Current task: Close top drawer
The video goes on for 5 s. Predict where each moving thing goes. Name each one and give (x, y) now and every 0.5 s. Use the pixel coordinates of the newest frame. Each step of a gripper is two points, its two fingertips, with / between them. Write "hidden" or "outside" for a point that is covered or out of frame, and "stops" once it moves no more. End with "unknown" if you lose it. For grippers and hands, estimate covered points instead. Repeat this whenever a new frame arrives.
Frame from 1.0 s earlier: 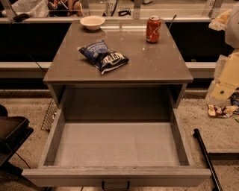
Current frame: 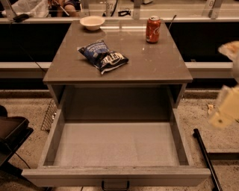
grey top drawer with black handle: (117, 137) (117, 137) (117, 137) (117, 137) (117, 137) (117, 137) (117, 137) (117, 127) (117, 114) (117, 114) (117, 110)
robot gripper with yellow fingers: (217, 128)/(211, 123) outside outside outside outside outside (168, 182)/(170, 189) (160, 171)/(161, 177) (151, 159)/(151, 164) (150, 157)/(149, 162) (147, 150)/(146, 155)

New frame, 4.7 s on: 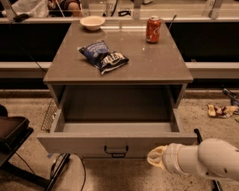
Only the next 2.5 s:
grey top drawer with black handle: (117, 114) (117, 108) (117, 102) (117, 95) (117, 92) (117, 92)
robot gripper with yellow fingers: (148, 155)/(148, 160) (146, 147)/(146, 152) (144, 138)/(143, 142) (142, 131)/(142, 136) (142, 123)/(141, 128) (141, 116)/(141, 121)

